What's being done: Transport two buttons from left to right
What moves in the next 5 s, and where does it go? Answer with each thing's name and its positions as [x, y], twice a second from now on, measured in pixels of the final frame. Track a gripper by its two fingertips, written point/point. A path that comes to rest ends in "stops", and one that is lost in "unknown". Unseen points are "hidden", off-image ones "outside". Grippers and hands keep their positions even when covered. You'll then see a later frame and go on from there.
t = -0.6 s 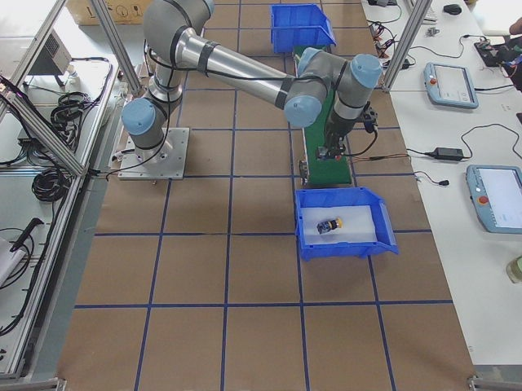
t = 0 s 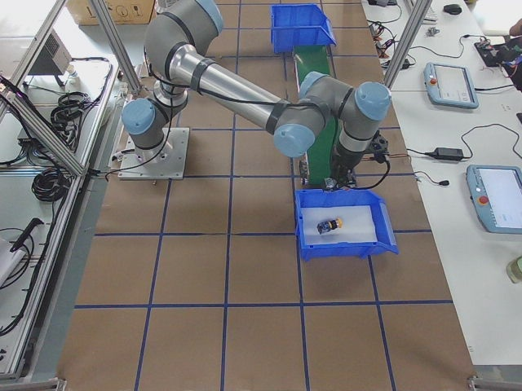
red-capped push button: [337, 183] [347, 195] [356, 208] [357, 214] [358, 220] [357, 223] stops
robot's right gripper: [333, 178]/[336, 188] [351, 191]/[354, 202] [355, 202]/[359, 212] [356, 211]/[360, 221] [357, 215]/[361, 225] [357, 216]/[361, 226] [356, 214]/[361, 226] [361, 204]/[366, 217] [367, 152]/[376, 166] [347, 99]/[357, 116] [302, 72]/[310, 91]

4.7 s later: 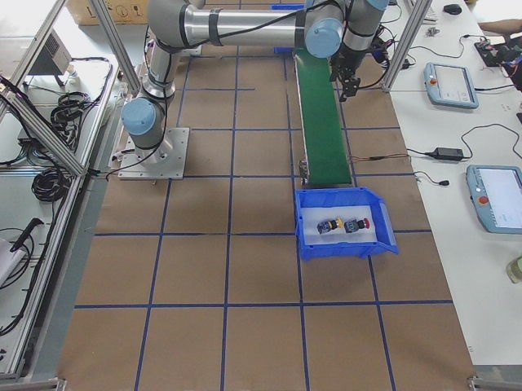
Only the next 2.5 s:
robot's right gripper: [332, 83]/[341, 101] [286, 73]/[294, 91] [280, 73]/[287, 89] [281, 63]/[288, 79] [281, 57]/[289, 72] [281, 57]/[289, 73]

